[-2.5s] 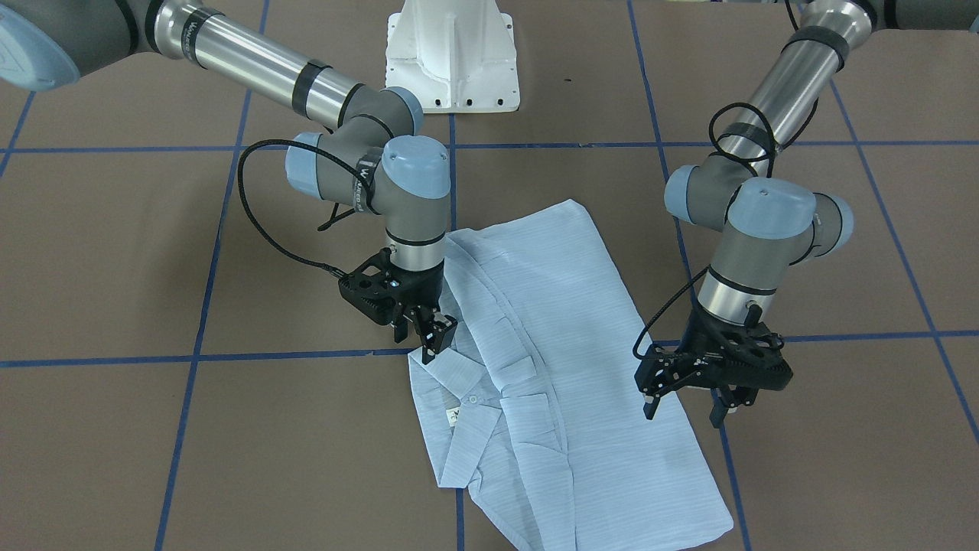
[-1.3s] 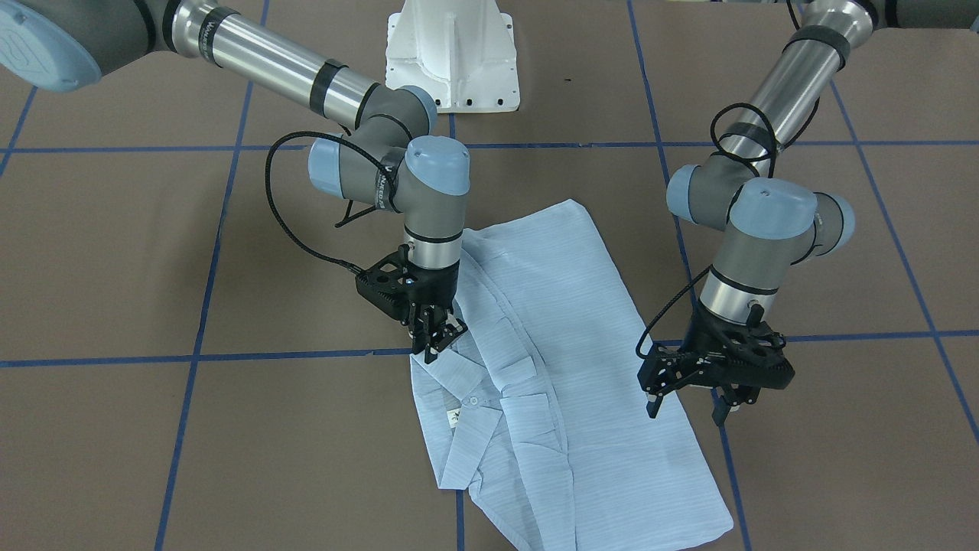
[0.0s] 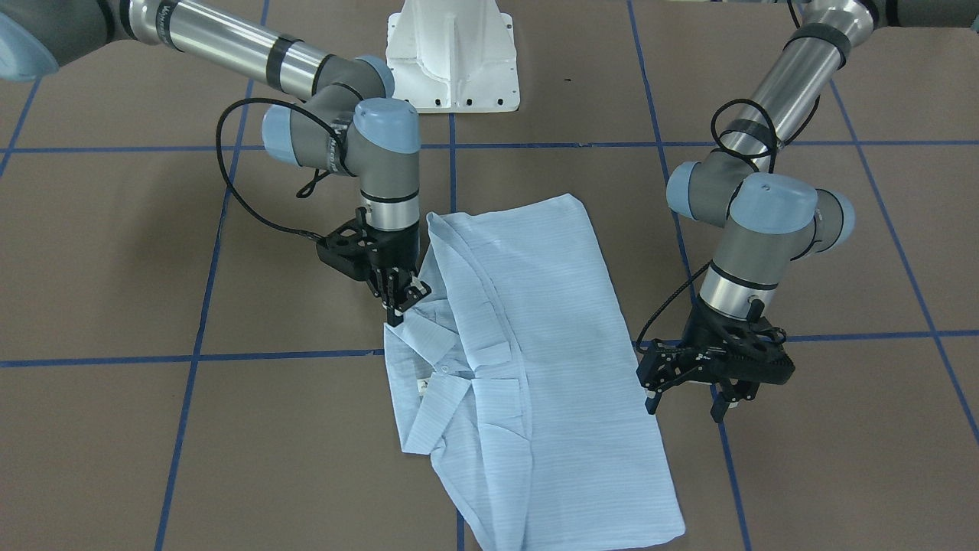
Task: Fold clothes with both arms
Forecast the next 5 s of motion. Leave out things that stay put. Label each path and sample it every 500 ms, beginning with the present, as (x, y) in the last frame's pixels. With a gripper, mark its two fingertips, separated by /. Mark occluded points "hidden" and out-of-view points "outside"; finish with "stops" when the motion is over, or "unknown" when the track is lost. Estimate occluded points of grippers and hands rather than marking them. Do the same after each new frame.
light blue shirt: (526, 386) (481, 366) (450, 352) stops
robot's left gripper: (712, 418)/(651, 410) (709, 409)/(650, 400) (709, 407)/(649, 398) (707, 407)/(648, 397) (708, 406)/(648, 396) (711, 402)/(652, 393) stops
robot's right gripper: (393, 322)/(393, 322) (336, 275)/(336, 275) (333, 282)/(320, 277) (407, 266)/(354, 251) (437, 257)/(380, 247) (445, 254)/(387, 255) (429, 236)/(377, 241) (430, 238)/(391, 246) (427, 227)/(393, 235) (423, 222)/(392, 229) (393, 220)/(392, 220)

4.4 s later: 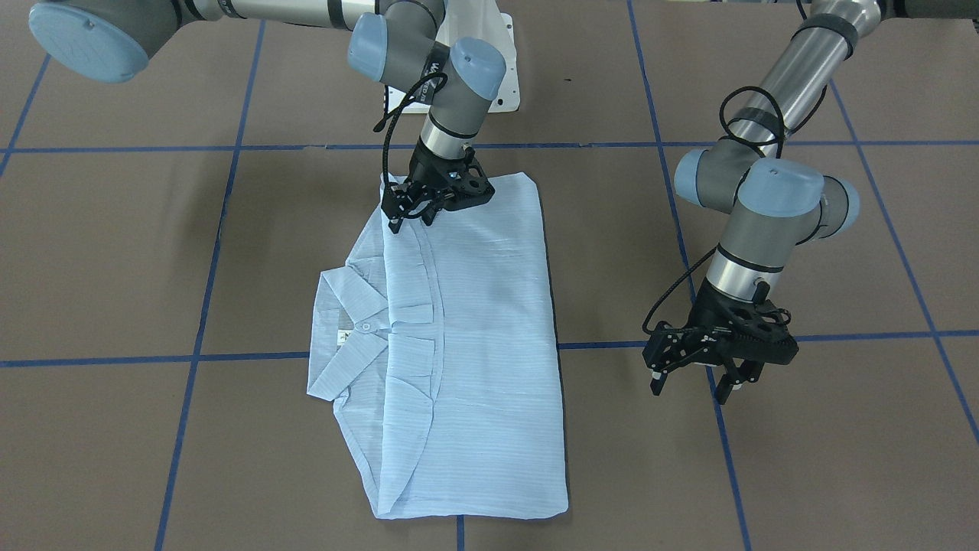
robot's left gripper: (716, 401)/(656, 392) (717, 400)/(657, 391) (716, 400)/(657, 391) (716, 400)/(657, 391) (716, 400)/(657, 391) (717, 400)/(658, 391) (717, 400)/(658, 391) (716, 400)/(657, 391) (715, 399)/(656, 391) (713, 398)/(654, 389) (660, 356)/(603, 343)
robot's right gripper: (426, 223)/(394, 231) (398, 220)/(392, 222) (384, 213)/(383, 213) (333, 214)/(331, 215) (362, 241)/(314, 245) (402, 283)/(347, 289) (384, 276)/(337, 283) (370, 273)/(341, 279) (332, 289)/(327, 290) (285, 278)/(258, 281) (331, 271)/(271, 275)

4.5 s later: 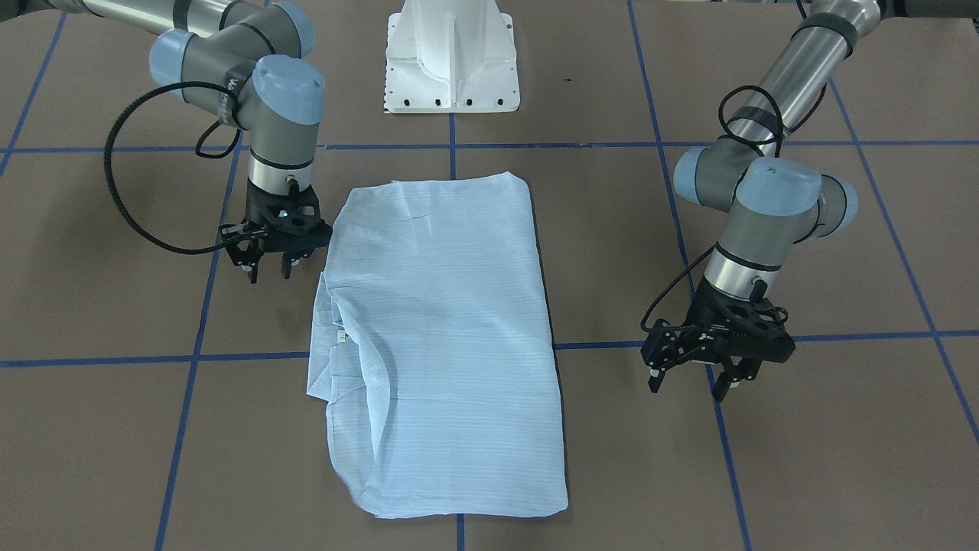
robot's left gripper: (712, 398)/(654, 389) (658, 354)/(601, 342) (575, 244)/(525, 237) (548, 210)/(508, 207) (534, 207)/(508, 204) (529, 202)/(506, 200) (520, 199)/(512, 198) stops
robot's right gripper: (285, 277)/(258, 281) (332, 271)/(271, 275) (340, 273)/(281, 273) (340, 274)/(282, 273) (339, 274)/(281, 274) (337, 275)/(280, 274) (345, 269)/(290, 267) (383, 235)/(343, 222) (413, 197)/(393, 180) (415, 191)/(396, 174) (413, 201)/(393, 182)

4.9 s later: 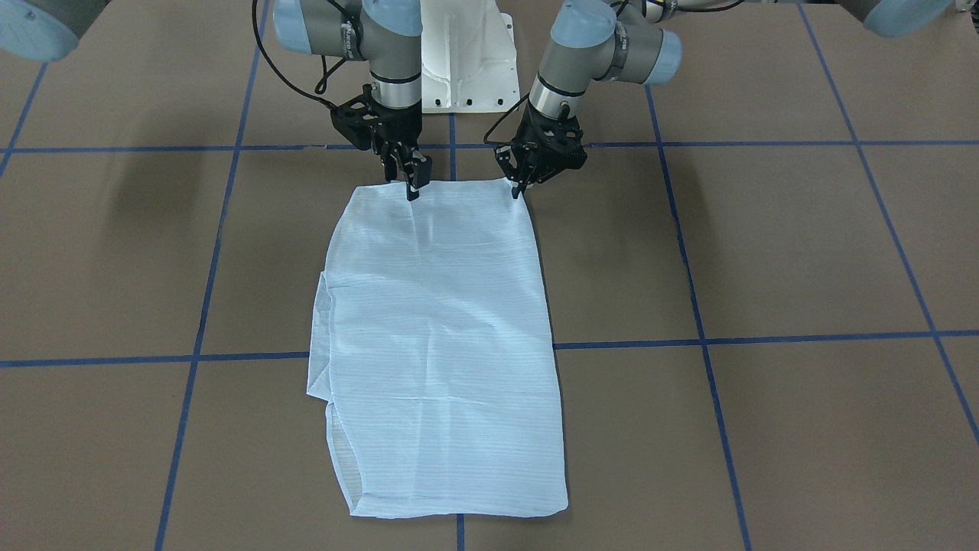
light blue shirt: (442, 347) (442, 341) (441, 335) (441, 328) (445, 295) (450, 258) (452, 257) (454, 277) (456, 295) (456, 301) (456, 307)
robot's left gripper: (516, 198)/(515, 198) (516, 198)/(515, 198) (514, 196)/(514, 196) (502, 158)/(501, 158) (509, 77)/(509, 77) (528, 117)/(528, 117) (557, 228)/(557, 228) (554, 297)/(554, 297) (561, 344)/(560, 345) (596, 359)/(553, 358) (586, 333)/(530, 328)
robot's right gripper: (413, 200)/(393, 181) (408, 206)/(396, 194) (403, 206)/(403, 205) (401, 188)/(401, 187) (389, 86)/(388, 86) (397, 133)/(396, 133) (404, 229)/(403, 229) (416, 293)/(415, 293) (411, 339)/(410, 339) (424, 366)/(396, 352) (424, 365)/(371, 344)

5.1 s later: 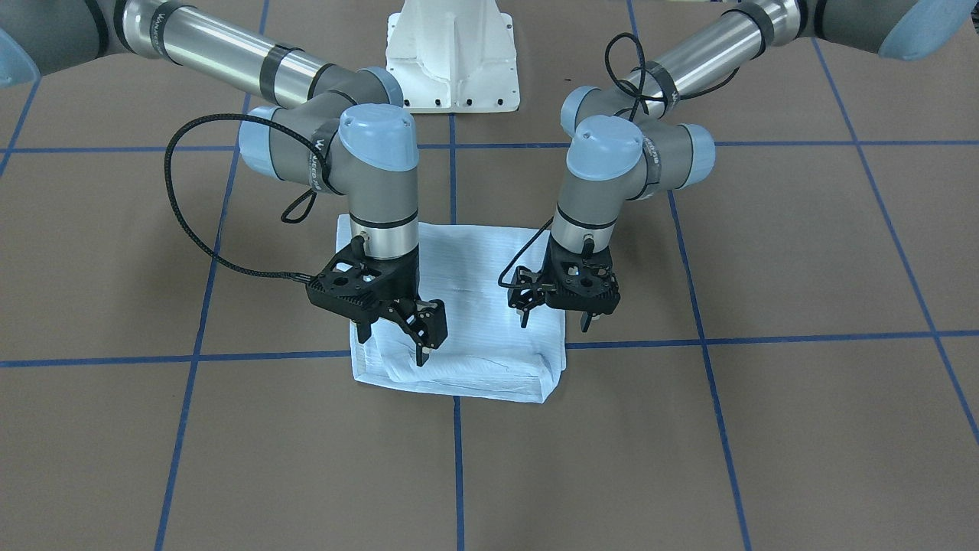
robot's left gripper: (582, 330)/(526, 325) (584, 352)/(529, 353) (609, 416)/(551, 422) (660, 430)/(596, 429) (760, 353)/(687, 339) (913, 308)/(832, 287) (943, 291)/(864, 272) (939, 283)/(863, 262) outside outside outside
robot's right gripper: (421, 364)/(368, 343) (410, 359)/(357, 339) (400, 361)/(349, 342) (388, 366)/(334, 348) (230, 376)/(166, 366) outside outside (23, 285)/outside outside outside outside

